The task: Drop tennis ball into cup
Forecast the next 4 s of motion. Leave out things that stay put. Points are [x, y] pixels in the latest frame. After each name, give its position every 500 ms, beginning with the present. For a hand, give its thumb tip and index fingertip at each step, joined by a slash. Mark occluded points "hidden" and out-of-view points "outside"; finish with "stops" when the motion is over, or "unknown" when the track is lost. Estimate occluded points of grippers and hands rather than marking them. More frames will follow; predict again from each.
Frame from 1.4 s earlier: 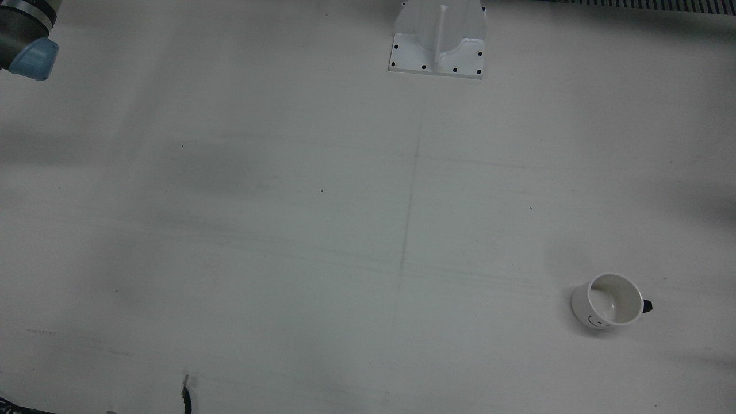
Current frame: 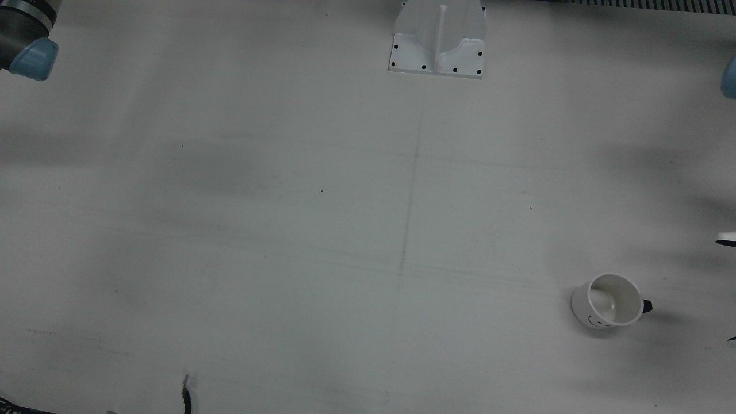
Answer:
yellow tennis ball: hidden hidden hidden [645, 284] [638, 283] [632, 281] [626, 290] [620, 301] [614, 310]
five-fingered robot hand: [716, 240]/[729, 339] [670, 246]/[679, 337] [624, 252]/[629, 336] [597, 251]/[600, 334] [595, 242]/[596, 333] [594, 233]/[592, 332] outside outside outside

